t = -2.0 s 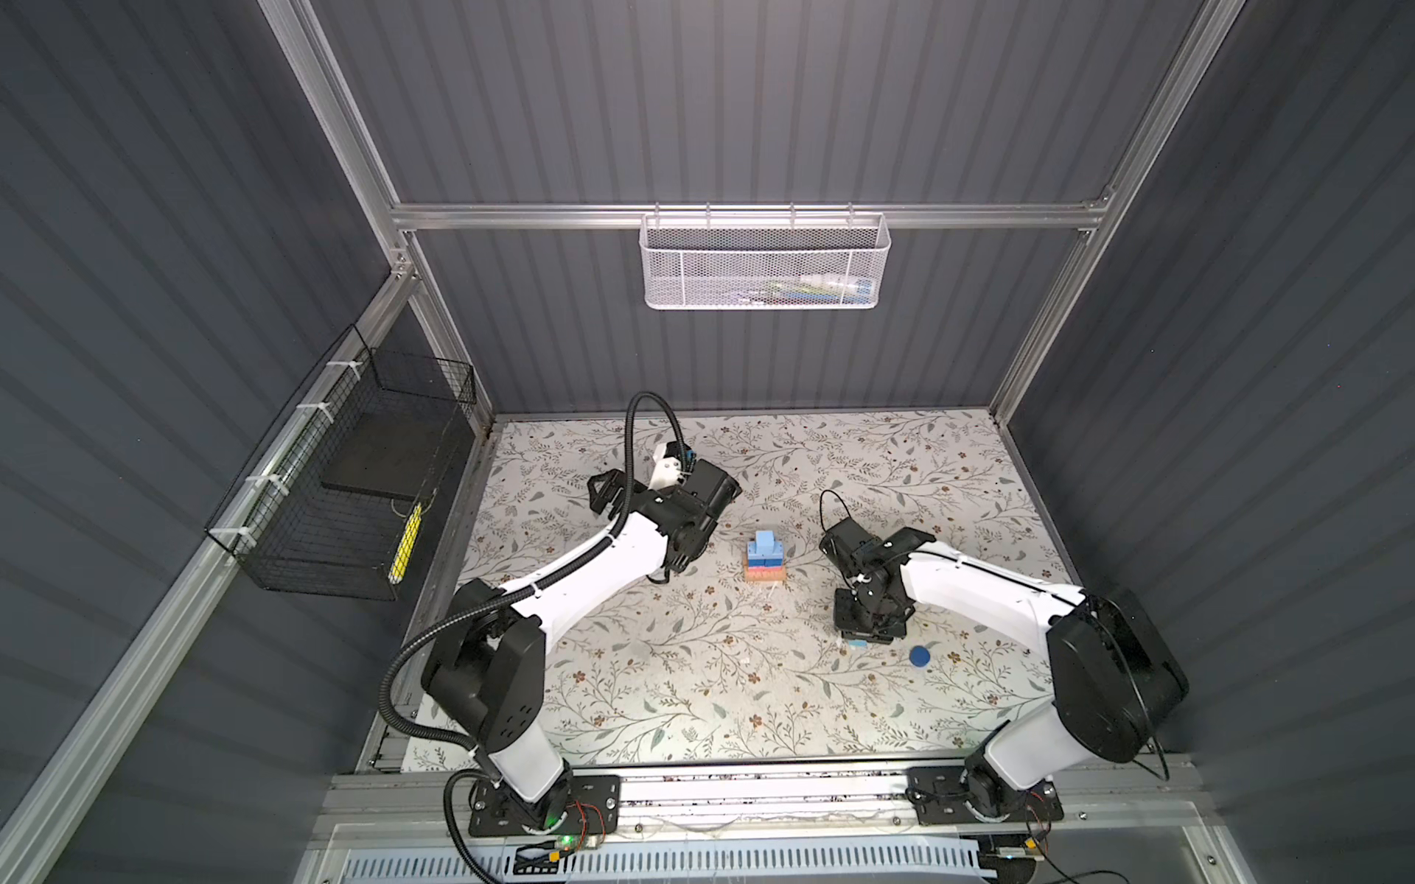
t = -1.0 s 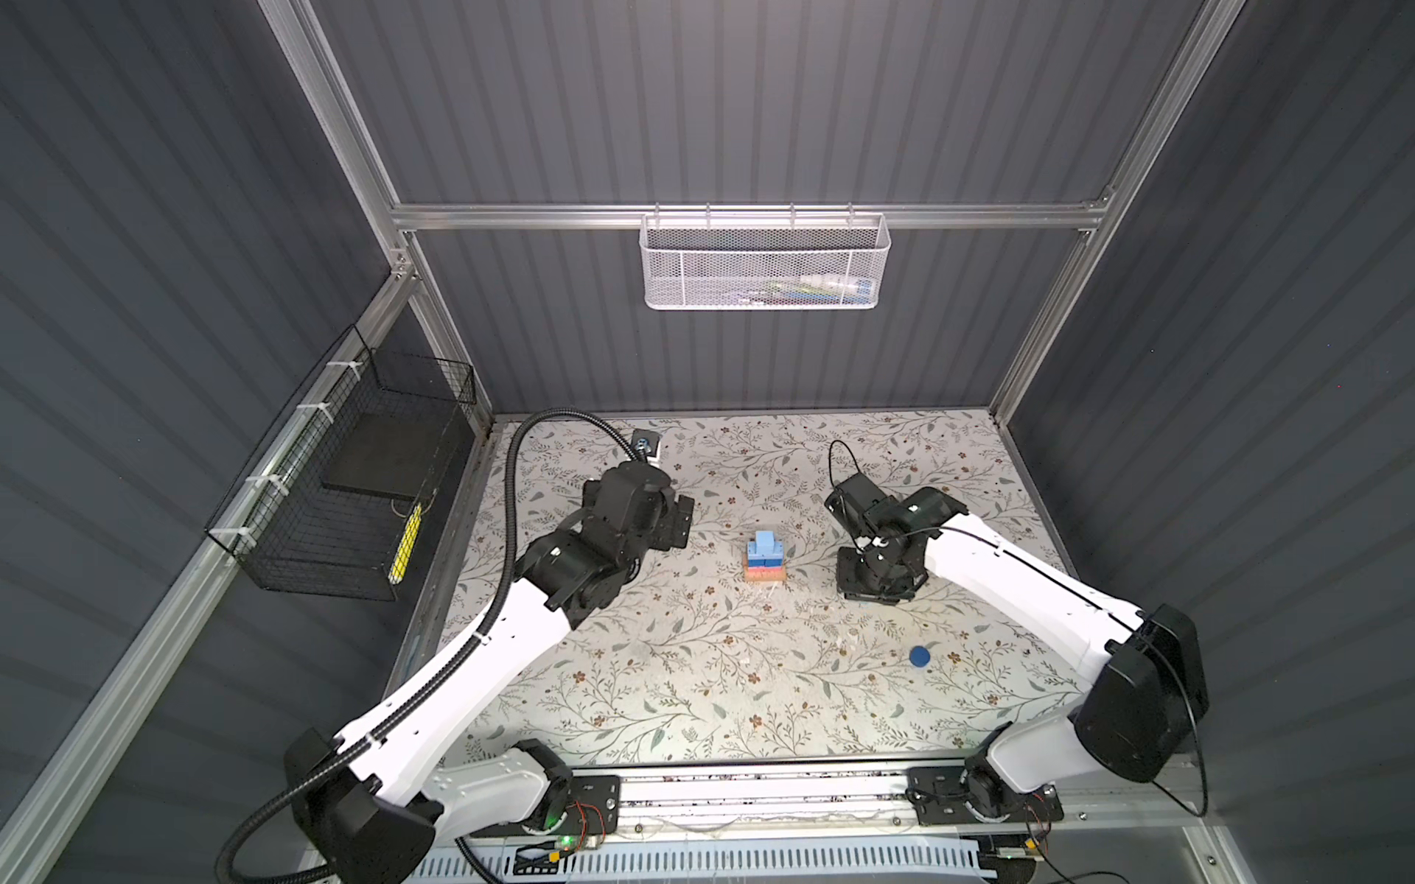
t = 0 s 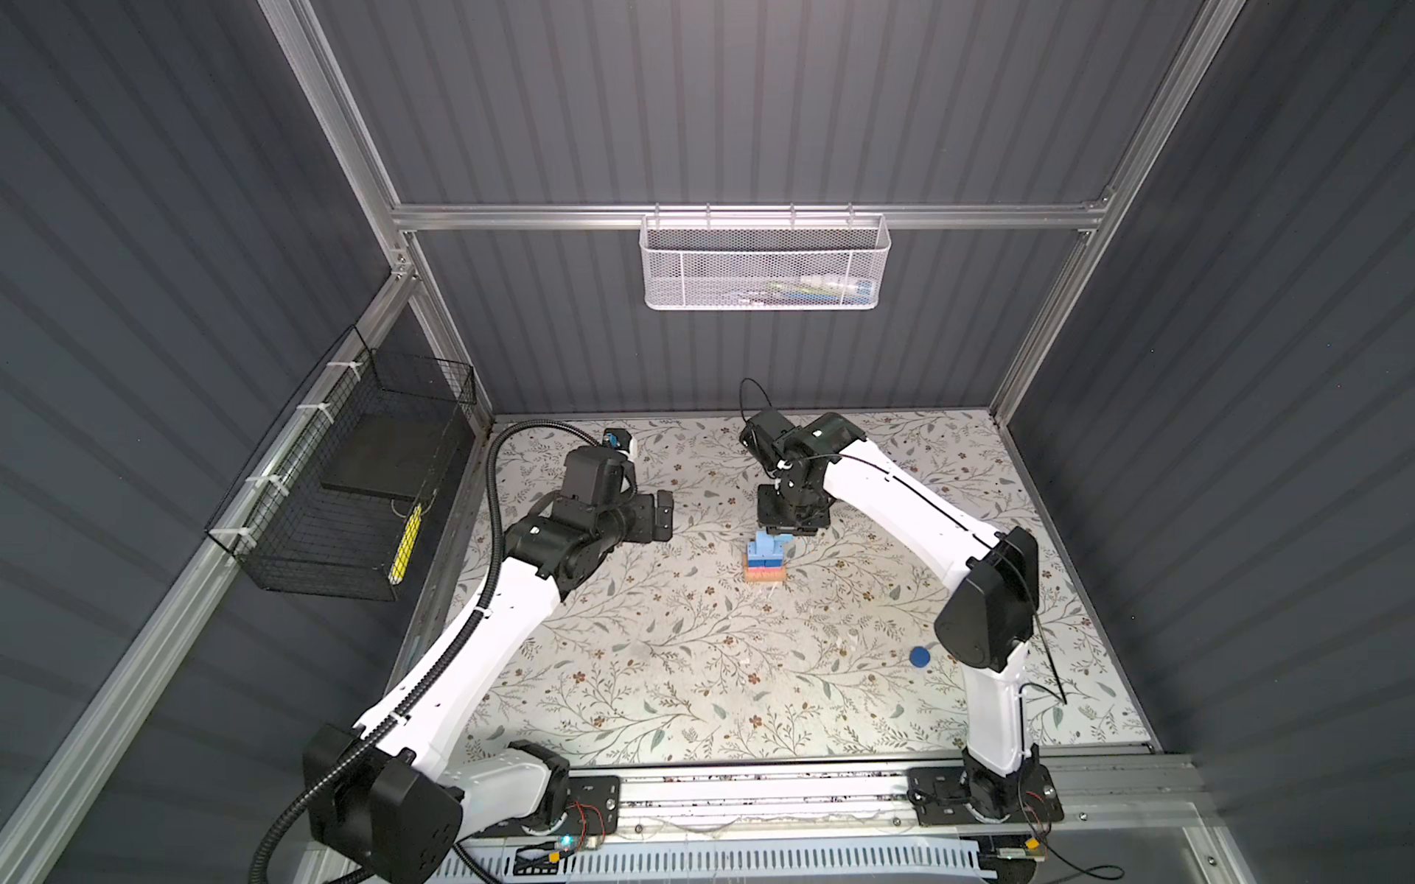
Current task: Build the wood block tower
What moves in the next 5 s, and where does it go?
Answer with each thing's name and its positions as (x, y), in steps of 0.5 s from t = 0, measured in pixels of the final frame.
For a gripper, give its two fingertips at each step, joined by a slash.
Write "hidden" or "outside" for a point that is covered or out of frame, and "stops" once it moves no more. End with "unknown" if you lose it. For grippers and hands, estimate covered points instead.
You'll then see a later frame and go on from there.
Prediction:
robot's right gripper: (773, 533)/(790, 533) (758, 535)/(775, 535) (757, 537)/(774, 537) (756, 537)/(772, 537) (754, 538)/(770, 538) stops

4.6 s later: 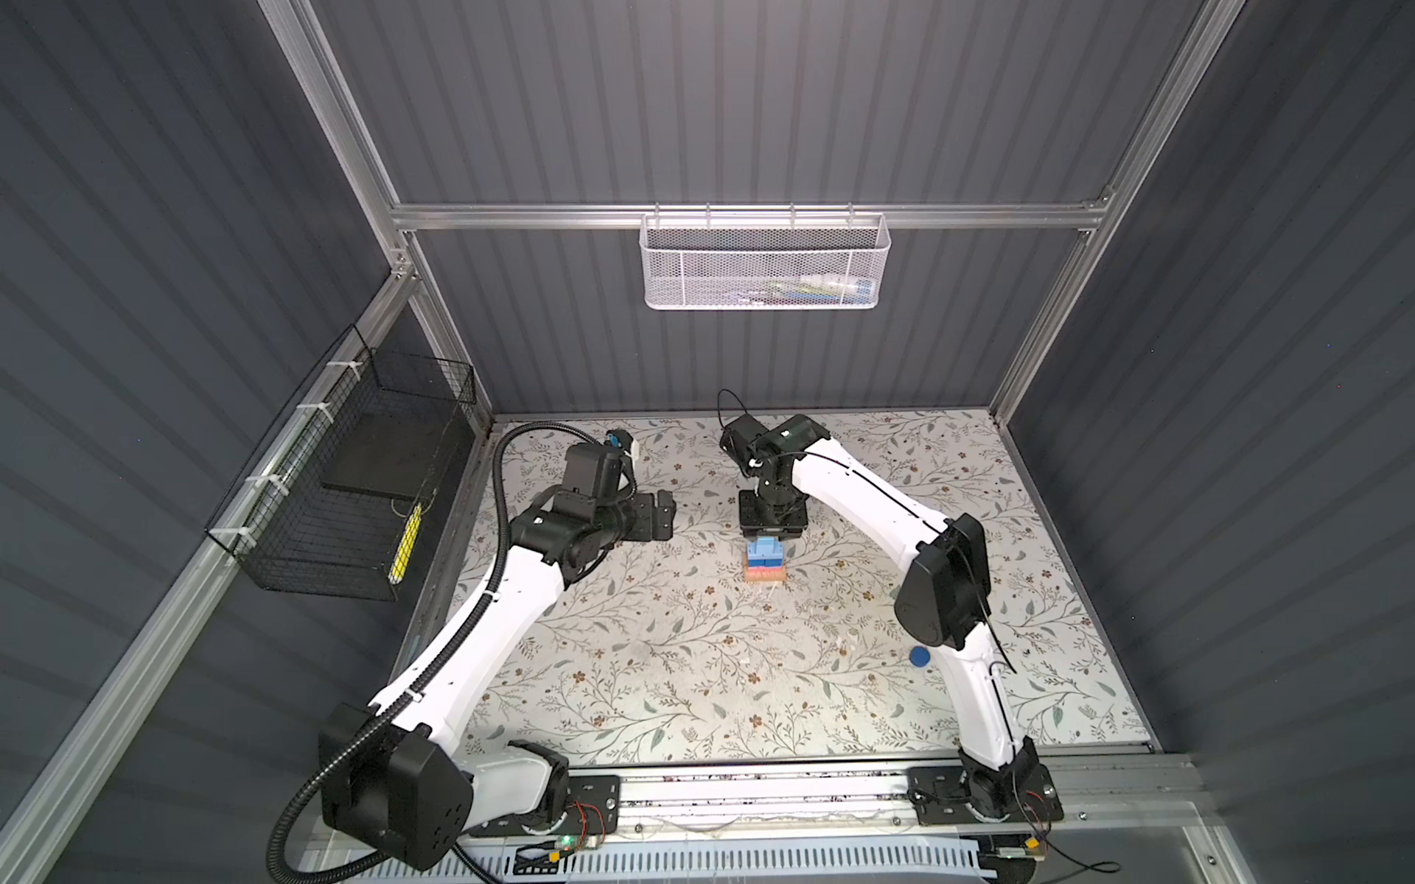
dark blue cylinder block: (920, 656) (920, 656) (920, 656) (920, 656) (920, 656) hidden hidden hidden hidden hidden (887, 630)
robot's left gripper: (617, 505)/(672, 507) (622, 506)/(676, 508) (646, 492)/(692, 495) (690, 493)/(734, 502) (702, 500)/(747, 509) (705, 504)/(749, 512) stops
robot's right gripper: (751, 539)/(777, 539) (743, 531)/(786, 532) (780, 509)/(834, 516) (840, 572)/(895, 588) (874, 640)/(930, 663) (891, 648)/(940, 679) (899, 649)/(937, 674) (902, 652)/(933, 672) (898, 645)/(921, 658) (884, 622)/(903, 632) (877, 610)/(899, 620)

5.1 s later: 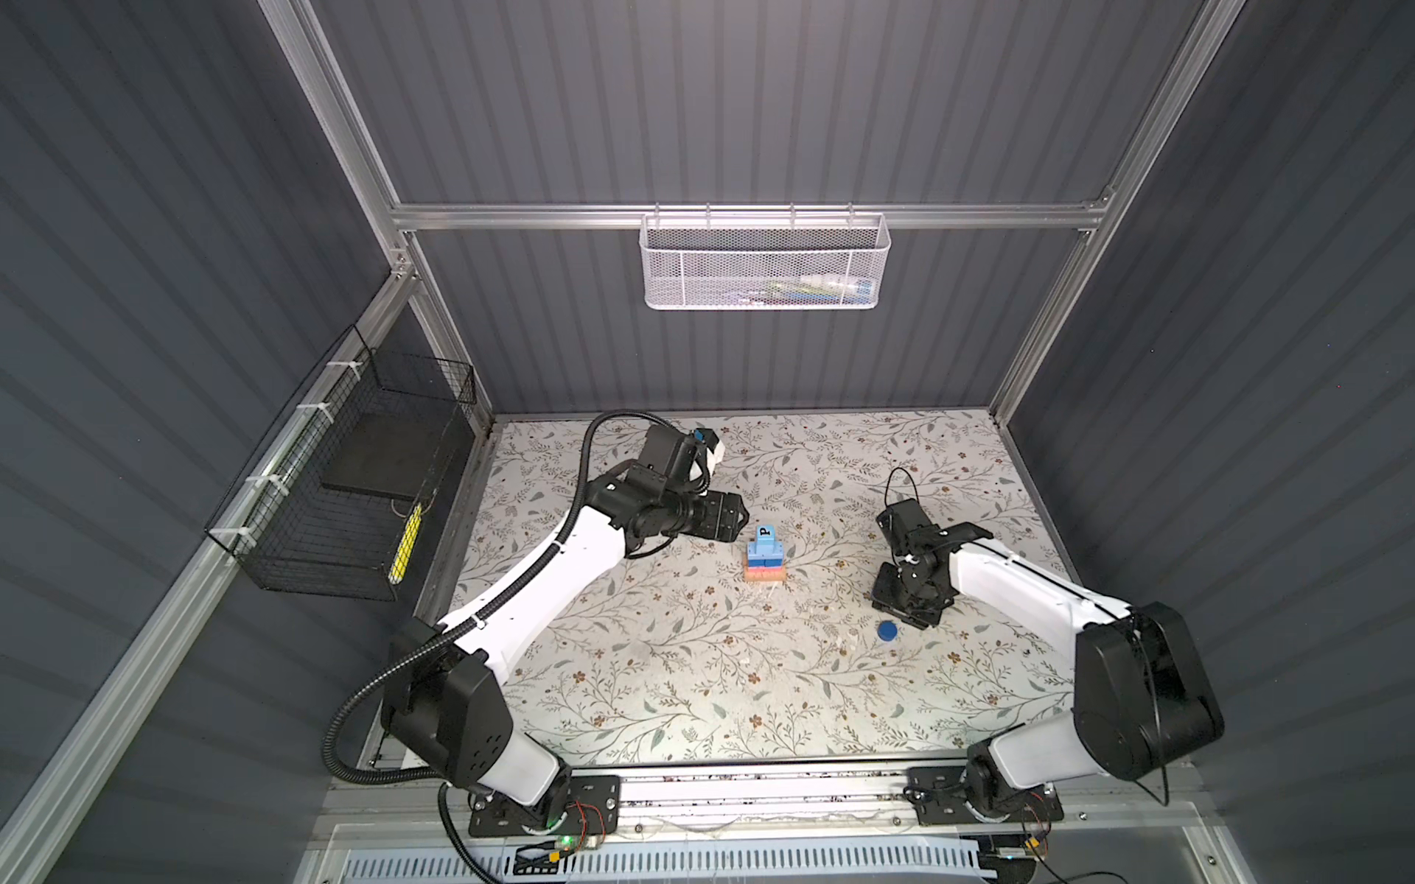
dark blue cylinder block: (887, 630) (887, 630) (887, 630) (887, 630) (887, 630) (887, 628) hidden (849, 543) (816, 526) (788, 516) (778, 521)
robot's left gripper: (706, 511)/(747, 519) (706, 512)/(748, 519) (706, 512)/(748, 520) (707, 514)/(749, 522) (707, 514)/(749, 522) (707, 514)/(748, 522) (695, 513)/(739, 522) (671, 513)/(715, 520) (656, 516)/(702, 523) (647, 521)/(694, 528) (645, 526)/(692, 532)
robot's right gripper: (879, 608)/(902, 619) (877, 622)/(904, 633) (875, 629)/(899, 639) (875, 630)/(895, 638) (876, 630)/(893, 637) (876, 623)/(893, 629) (867, 571)/(884, 576) (838, 547)/(856, 548) (806, 531)/(823, 531) (776, 517)/(793, 516) (763, 528)/(778, 526)

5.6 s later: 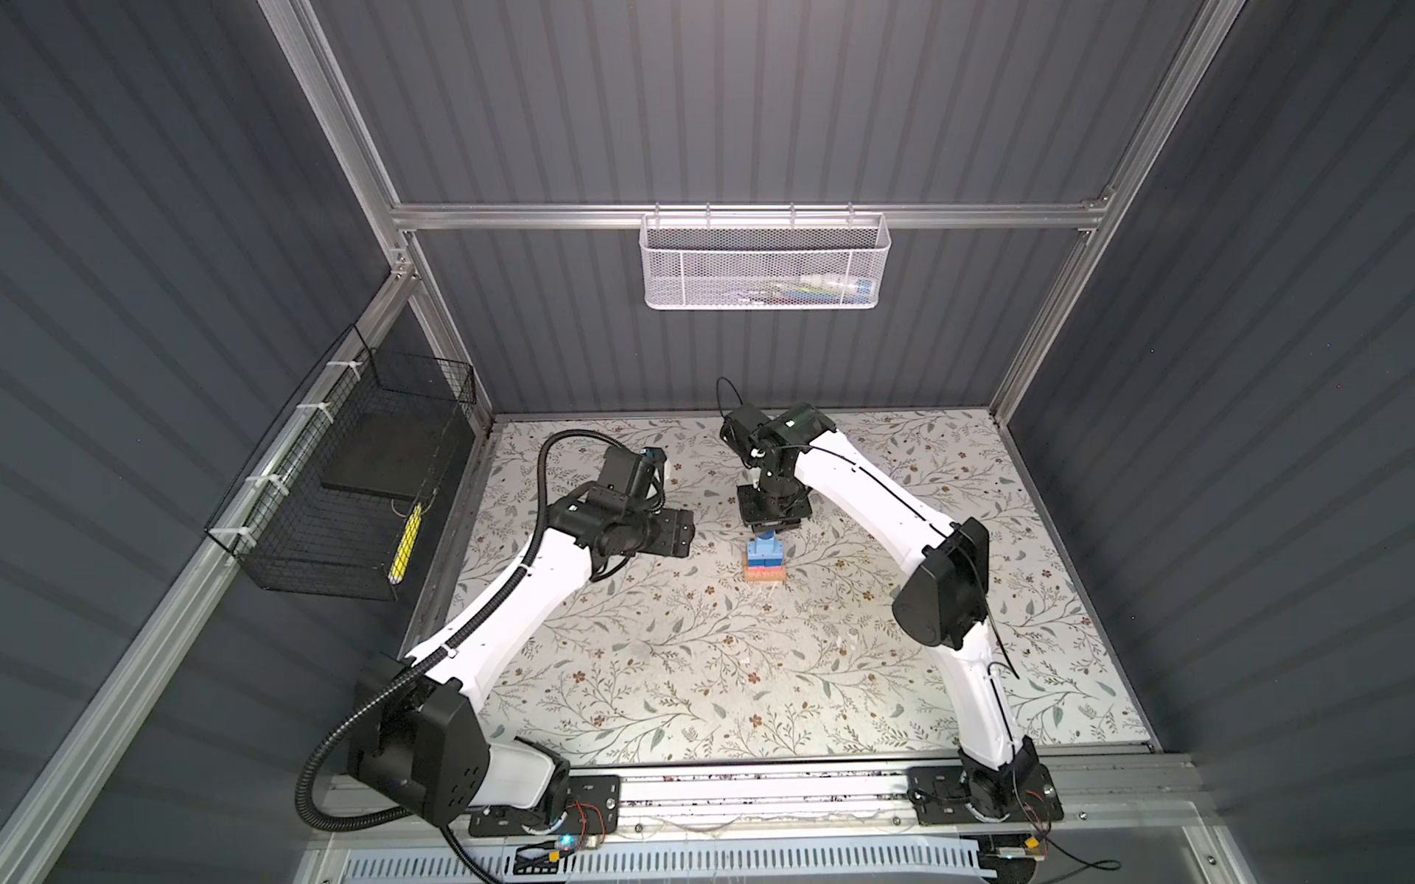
robot's left gripper: (645, 526)/(692, 532) (645, 526)/(692, 532) (645, 526)/(692, 532) (645, 526)/(692, 532) (645, 527)/(692, 533) (645, 527)/(692, 533) (645, 527)/(692, 533) (643, 527)/(693, 533) (639, 521)/(694, 527) (592, 505)/(648, 496) (542, 532)/(595, 508)
robot's right gripper: (756, 535)/(772, 533) (756, 535)/(772, 533) (755, 535)/(773, 533) (753, 535)/(775, 532) (754, 534)/(773, 532) (753, 533)/(774, 531) (751, 533)/(777, 531) (747, 533)/(789, 530) (773, 494)/(823, 498) (873, 482)/(928, 502) (931, 502)/(991, 519)

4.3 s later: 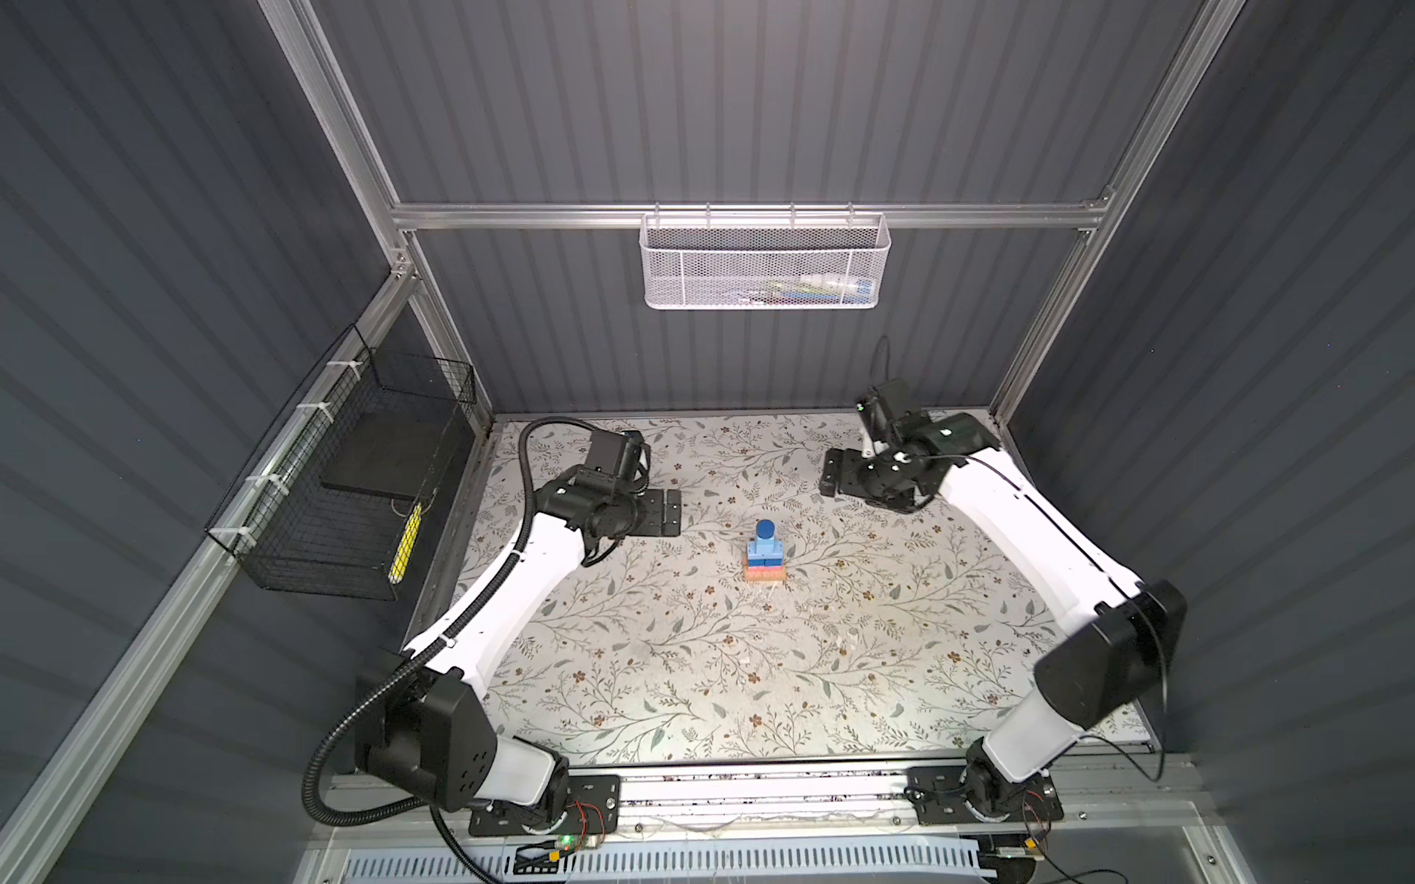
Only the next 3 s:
robot's left gripper: (621, 512)/(677, 512) (562, 513)/(617, 495) (520, 558)/(571, 533) (511, 567)/(564, 546) (533, 559)/(585, 548) (548, 533)/(600, 529) (549, 535)/(600, 530)
robot's right gripper: (820, 486)/(873, 498) (917, 497)/(977, 513) (942, 506)/(997, 523) (926, 520)/(981, 530) stops

